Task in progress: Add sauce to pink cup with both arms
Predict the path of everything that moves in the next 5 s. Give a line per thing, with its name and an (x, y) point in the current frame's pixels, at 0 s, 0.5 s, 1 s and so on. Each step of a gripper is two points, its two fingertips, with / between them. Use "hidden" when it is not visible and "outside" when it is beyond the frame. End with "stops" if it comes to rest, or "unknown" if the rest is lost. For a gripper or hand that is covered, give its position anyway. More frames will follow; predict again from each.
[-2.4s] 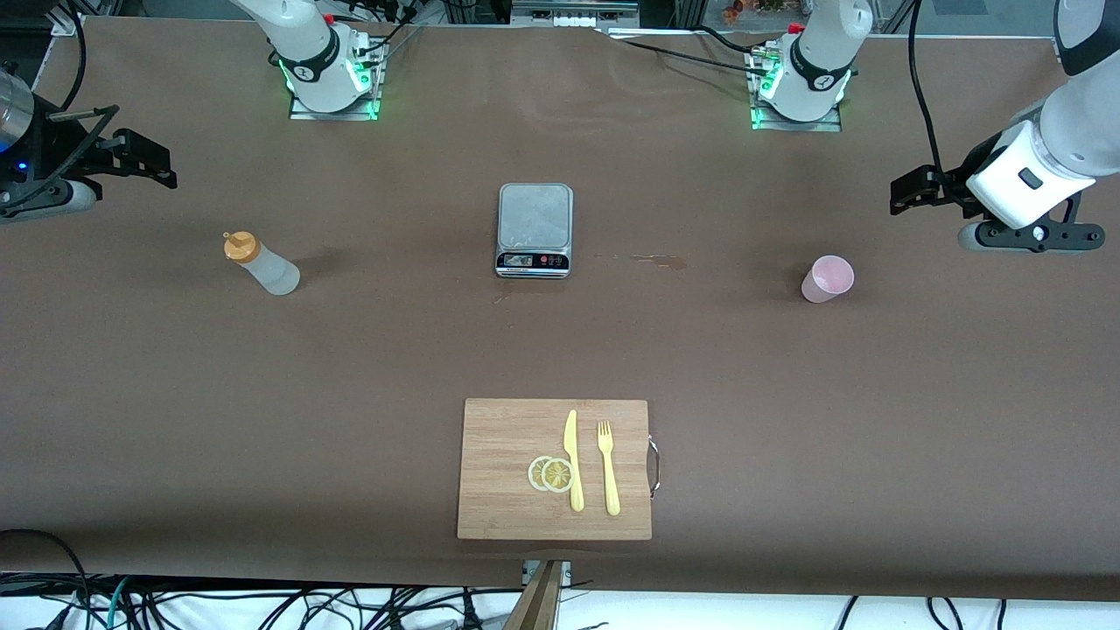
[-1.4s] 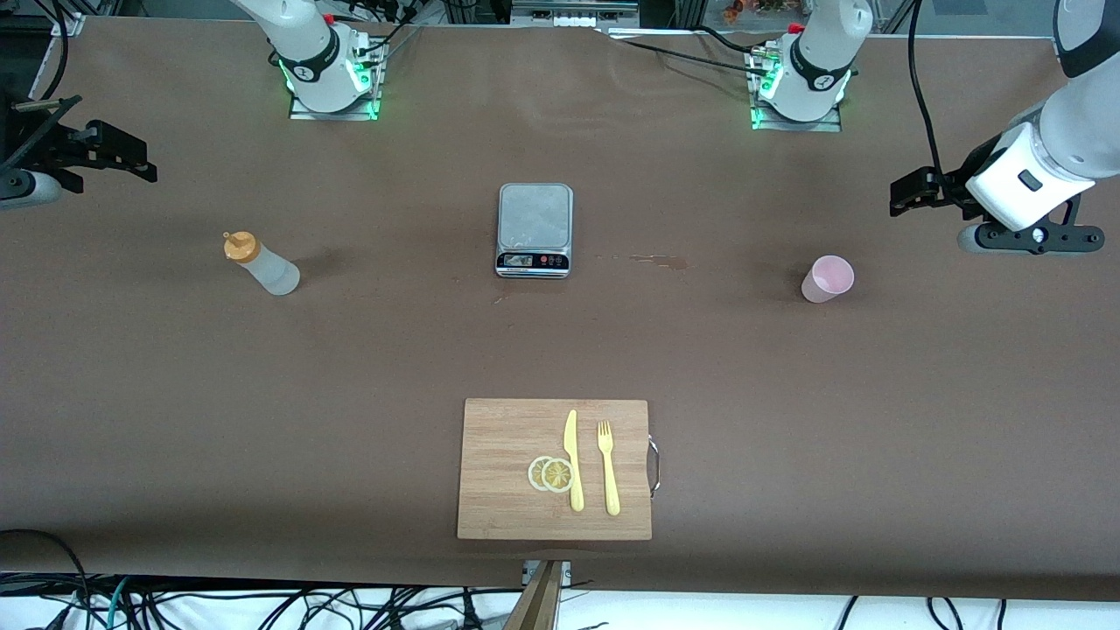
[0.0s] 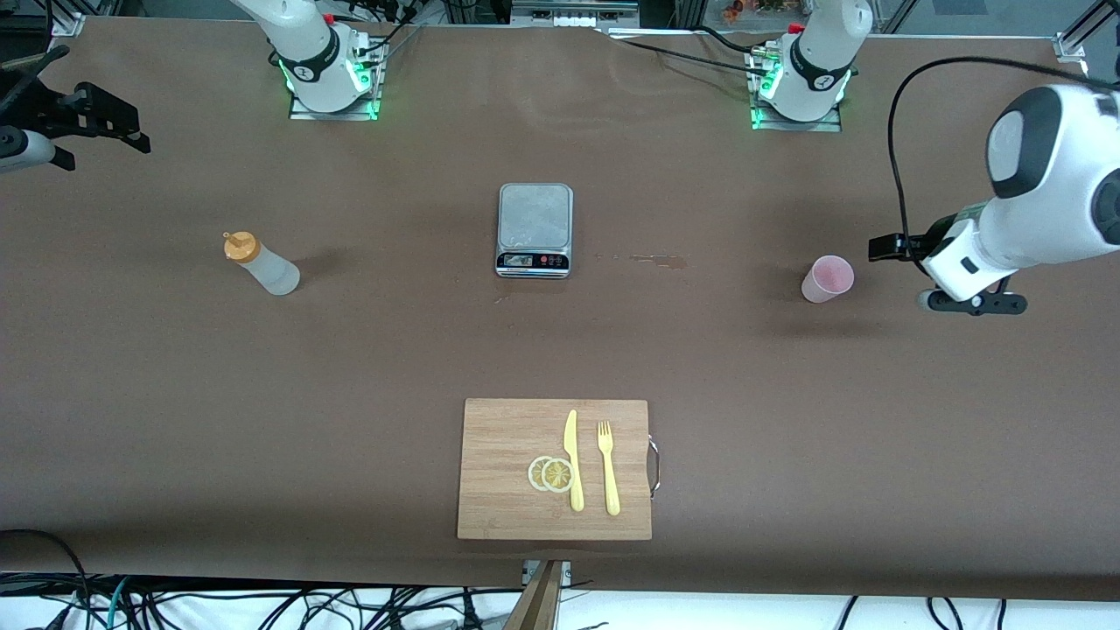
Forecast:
pink cup: (828, 278) (828, 278) (828, 278) (828, 278) (828, 278) (820, 283) (745, 274) (628, 236) (562, 211) (550, 208) (538, 205)
robot's left gripper: (871, 255)/(926, 258) (848, 266)/(896, 274) (835, 266)/(880, 274) (830, 269)/(873, 277) (832, 272)/(860, 277) (844, 278)/(846, 278) (772, 282)/(774, 283) (642, 225)/(644, 225) (570, 202)/(572, 202) (552, 200)/(553, 199) (536, 204)/(564, 202)
robot's right gripper: (74, 157)/(144, 141) (75, 157)/(145, 142) (77, 158)/(146, 143) (78, 158)/(147, 143) (81, 161)/(149, 144) (82, 164)/(150, 143) (85, 167)/(150, 141) (77, 173)/(137, 140) (71, 185)/(119, 142) (112, 213)/(138, 159) (156, 247)/(164, 193)

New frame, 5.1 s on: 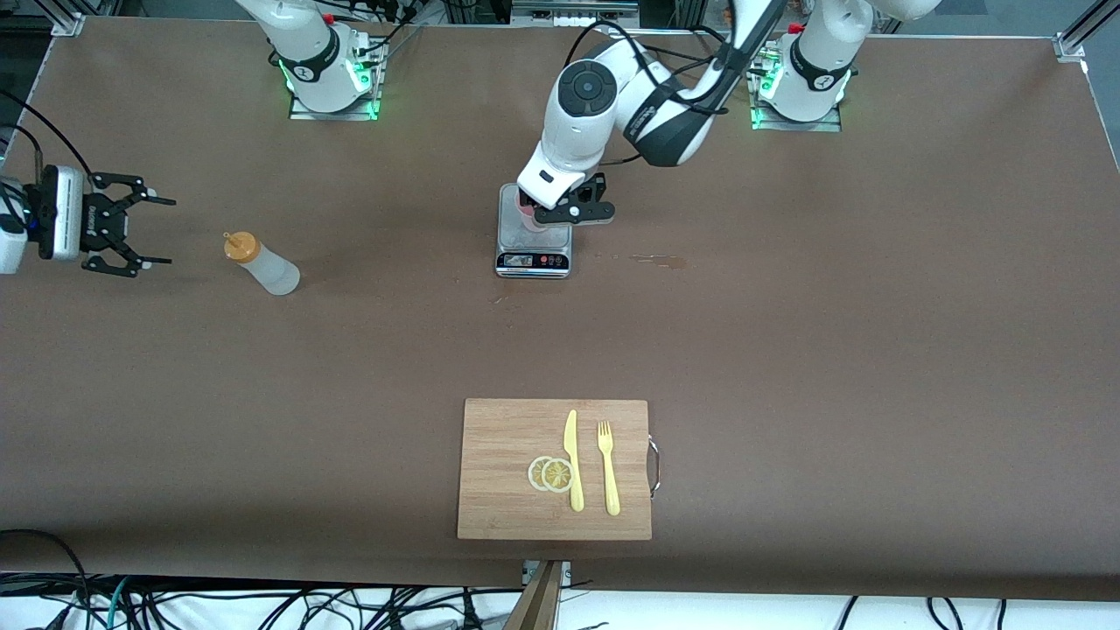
sauce bottle with orange cap: (263, 264) (263, 264) (263, 264) (266, 264) (270, 263) (274, 267) (275, 262) (305, 246) (360, 215) (395, 188) (421, 166)
robot's left gripper: (535, 205)/(572, 203) (621, 221)/(678, 221) (820, 232)/(882, 236) (938, 197)/(1005, 201) (910, 181)/(976, 190) (902, 189)/(968, 198) stops
robot's right gripper: (167, 254)/(172, 201) (221, 279)/(220, 232) (262, 278)/(259, 236) (273, 275)/(270, 232) (283, 275)/(279, 235) (300, 267)/(298, 249) (299, 271)/(297, 258) (332, 252)/(332, 240) (383, 228)/(384, 216) (413, 191)/(415, 180) (433, 178)/(436, 168)

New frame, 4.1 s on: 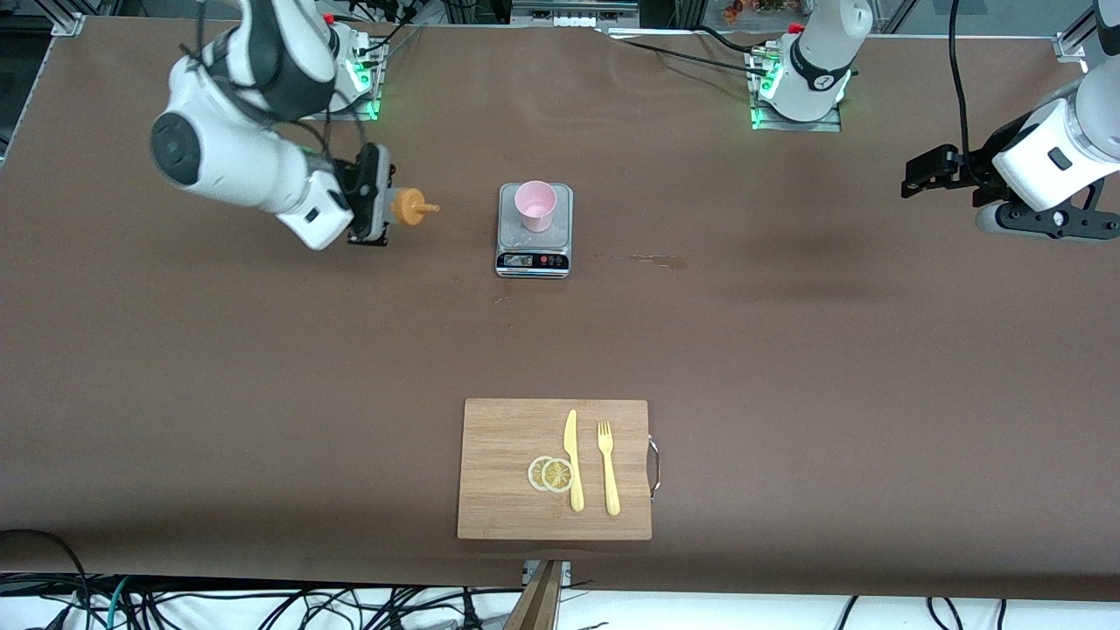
sauce bottle with orange cap: (376, 205) (402, 183) (427, 165) (445, 170) (462, 172) (470, 168) (458, 161) (430, 170) (378, 202) (349, 265) (337, 313)
robot's right gripper: (397, 214)/(398, 203) (421, 185)/(423, 175) (432, 180)/(435, 170) (447, 191)/(451, 182) (460, 189)/(464, 180) (463, 183)/(466, 174) (464, 184)/(469, 173) (430, 184)/(434, 171) (378, 212)/(380, 196) (370, 274)/(370, 257) (361, 324)/(357, 307)

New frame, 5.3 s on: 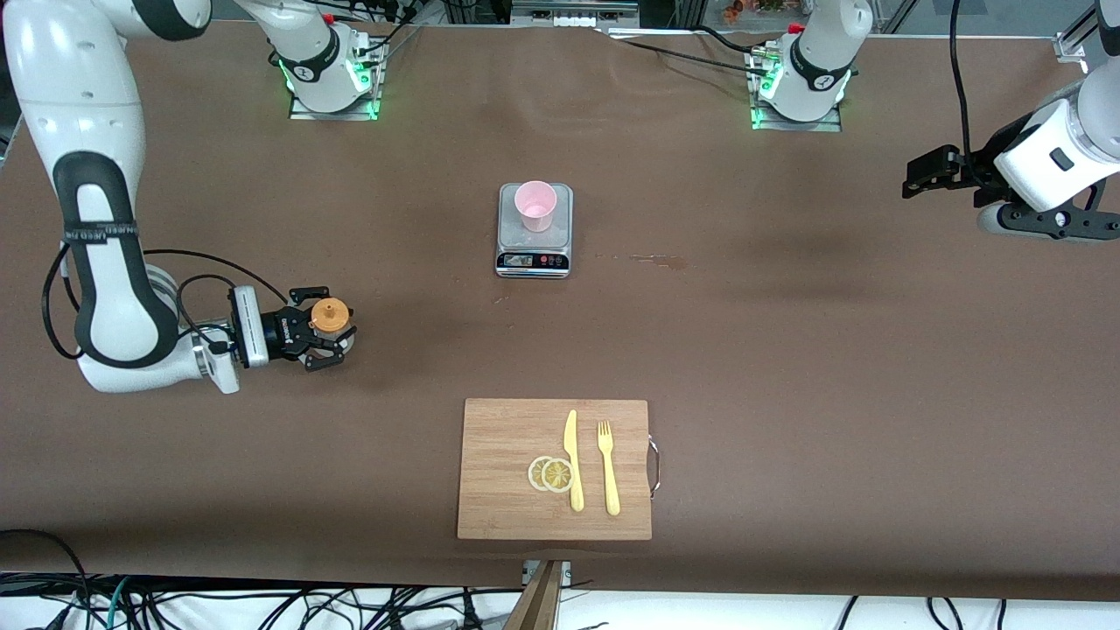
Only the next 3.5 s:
robot's right gripper: (362, 325)/(358, 308) (376, 325)/(372, 306) (365, 334)/(356, 292) (317, 325)/(304, 281) (230, 311)/(218, 259) (149, 247)/(169, 189) (107, 183)/(161, 144) (92, 142)/(164, 126)

